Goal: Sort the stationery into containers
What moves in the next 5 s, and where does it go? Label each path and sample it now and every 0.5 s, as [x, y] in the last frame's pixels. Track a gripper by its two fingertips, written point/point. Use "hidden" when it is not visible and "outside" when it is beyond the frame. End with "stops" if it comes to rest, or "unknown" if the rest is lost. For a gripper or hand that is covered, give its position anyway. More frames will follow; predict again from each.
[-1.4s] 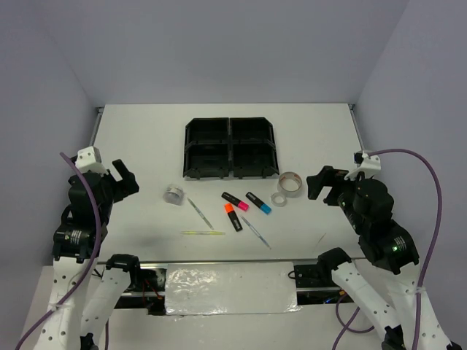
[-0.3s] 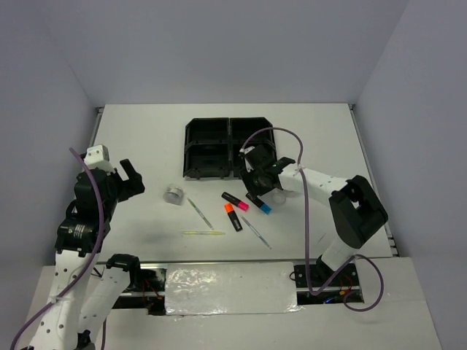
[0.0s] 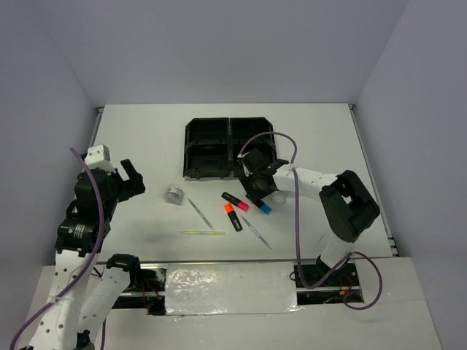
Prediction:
blue-capped highlighter: [258, 203] [252, 184] [246, 165] [242, 152] hidden [260, 162] [260, 162] hidden [260, 162] stops
pink-capped highlighter: [235, 201] [235, 201] [235, 201] [235, 201] [235, 201] [235, 201] [234, 201] hidden [259, 142] [257, 161] [253, 161]
robot's right gripper: [252, 200]/[262, 195] [253, 205]/[258, 202] [240, 156]/[246, 153] [239, 154]/[247, 146] [237, 178]/[248, 168] [232, 205]/[240, 198] [233, 204]/[237, 200] [224, 184]/[229, 179] [260, 146]/[265, 143] [248, 150]/[263, 140] [217, 216]/[229, 203]

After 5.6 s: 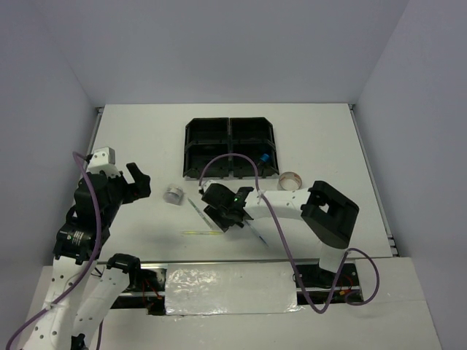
orange-capped highlighter: [231, 217] [228, 217] hidden [247, 163] stops
large tape roll: [290, 184] [290, 184] [290, 184] [290, 184] [290, 184] [290, 184] [293, 180] [276, 134] [250, 120] [245, 128] [244, 133]
robot's right gripper: [224, 224]/[233, 214] [222, 216]/[226, 212] [237, 174]/[241, 170] [243, 149]/[250, 141] [251, 161]/[271, 150] [294, 182]/[311, 184] [300, 187]/[302, 187] [291, 136]/[292, 136] [256, 115]/[258, 115] [251, 121]/[260, 121] [265, 132]/[277, 132]

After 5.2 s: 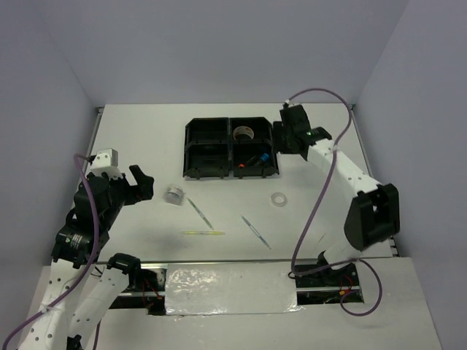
small clear tape roll: [279, 199] [279, 199] [279, 199] [271, 174] [253, 130] [242, 134] [242, 136] [242, 136] [242, 136] [242, 136] hidden
thin blue pen: [256, 232] [256, 232] [256, 232] [256, 232] [256, 232] [256, 232] [256, 232] [256, 232] [255, 231] [235, 209] [213, 167]
robot's right gripper: [275, 149]/[288, 149] [283, 194]/[293, 194] [283, 200]/[286, 200] [282, 181]/[282, 181] [257, 124]/[257, 124] [248, 126]/[259, 125] [247, 157]/[261, 154] [254, 229]/[263, 224] [252, 230]/[255, 228] [232, 206]/[232, 206] [207, 145]/[207, 145]

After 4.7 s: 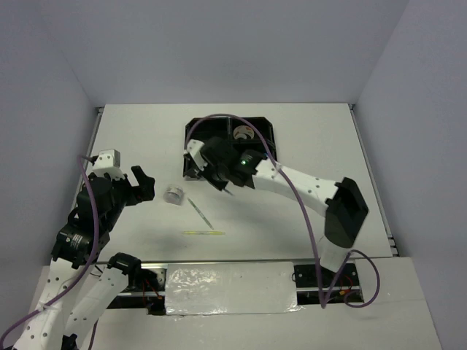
thin blue pen: [215, 182] [212, 159] [208, 158] hidden [205, 165] [205, 165] hidden hidden [205, 165] hidden [204, 166]
thin green pen: [201, 214] [201, 214] [201, 214] [201, 214] [201, 214] [201, 212] [205, 199] [207, 167] [211, 155] hidden [206, 163]
robot's left gripper: [126, 182]/[153, 178] [127, 182]/[154, 179] [127, 182]/[154, 179] [127, 182]/[154, 179] [127, 182]/[153, 179] [127, 182]/[153, 179] [127, 182]/[153, 179] [127, 182]/[154, 179] [127, 182]/[154, 179] [126, 182]/[153, 179] [115, 185]/[142, 179]
robot's right gripper: [213, 181]/[213, 181] [207, 146]/[207, 146] [201, 154]/[206, 143] [199, 195]/[207, 184] [197, 213]/[207, 203] [201, 212]/[201, 212] [205, 204]/[205, 204] [210, 140]/[210, 140] [205, 154]/[207, 148] [197, 189]/[201, 176] [204, 242]/[206, 229]

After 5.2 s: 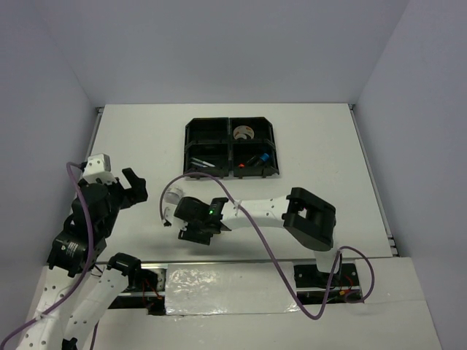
thin yellow pen: hidden [201, 232] [202, 201] [207, 164] hidden hidden [206, 162] stops
robot's right gripper: [201, 240]/[203, 227] [198, 233]/[198, 233] [199, 199]/[199, 199] [202, 150]/[202, 150] [200, 162]/[207, 149] [172, 186]/[185, 168] [165, 203]/[176, 185] [167, 203]/[179, 186] [163, 197]/[169, 186] [160, 194]/[167, 183] [192, 113]/[204, 106]

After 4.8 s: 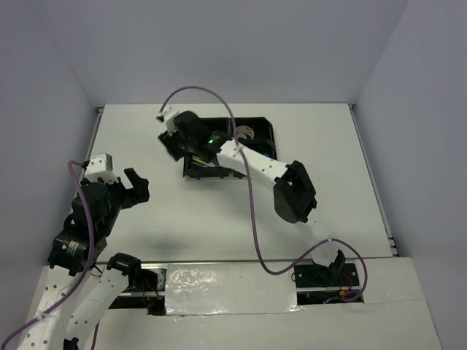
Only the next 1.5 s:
robot's left gripper: [119, 185]/[146, 179] [120, 184]/[147, 179] [121, 184]/[148, 179] [106, 188]/[133, 178]
robot's right gripper: [170, 150]/[180, 141] [198, 116]/[210, 109] [200, 125]/[219, 115] [291, 147]/[319, 145]

